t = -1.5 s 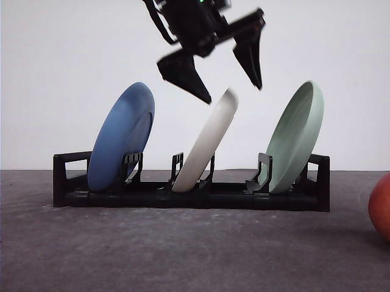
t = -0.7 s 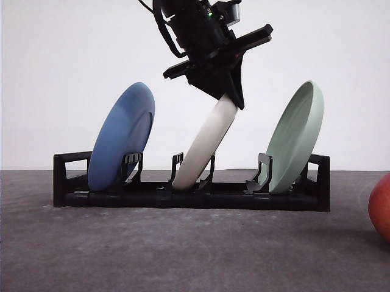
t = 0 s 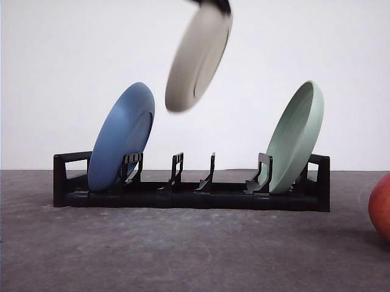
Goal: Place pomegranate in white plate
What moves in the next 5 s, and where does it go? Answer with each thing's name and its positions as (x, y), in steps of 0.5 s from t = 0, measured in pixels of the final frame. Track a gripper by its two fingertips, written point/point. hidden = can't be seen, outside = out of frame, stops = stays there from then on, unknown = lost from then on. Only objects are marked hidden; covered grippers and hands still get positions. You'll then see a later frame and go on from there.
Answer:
white plate: (199, 56) (175, 107) (152, 158) (142, 227) (141, 243) stops
red-orange pomegranate: (389, 208) (389, 208) (389, 208) (389, 208) (389, 208) (389, 208) (389, 208) (389, 208) (389, 208) (389, 210) (362, 152)
left gripper: (215, 9)/(230, 15) (197, 73)/(214, 88) (179, 136)/(198, 161) (169, 233)/(186, 261) (180, 145)/(230, 181) outside outside outside outside outside outside
right gripper: outside outside outside outside outside outside outside (382, 126)/(389, 137) (379, 191)/(389, 201) (370, 211)/(389, 221) (325, 152)/(389, 164)

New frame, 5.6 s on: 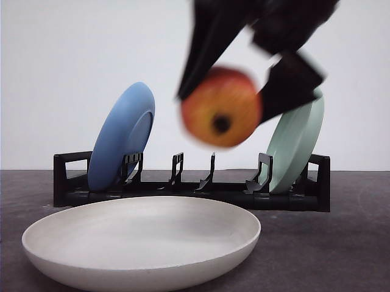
red-orange pomegranate: (221, 107) (165, 172) (155, 201) (152, 207) (150, 212) stops
right gripper: (180, 99)/(256, 124) (118, 173)/(204, 188) (104, 206)/(194, 219) (107, 134)/(188, 153) (124, 7)/(196, 48) outside outside outside outside outside outside

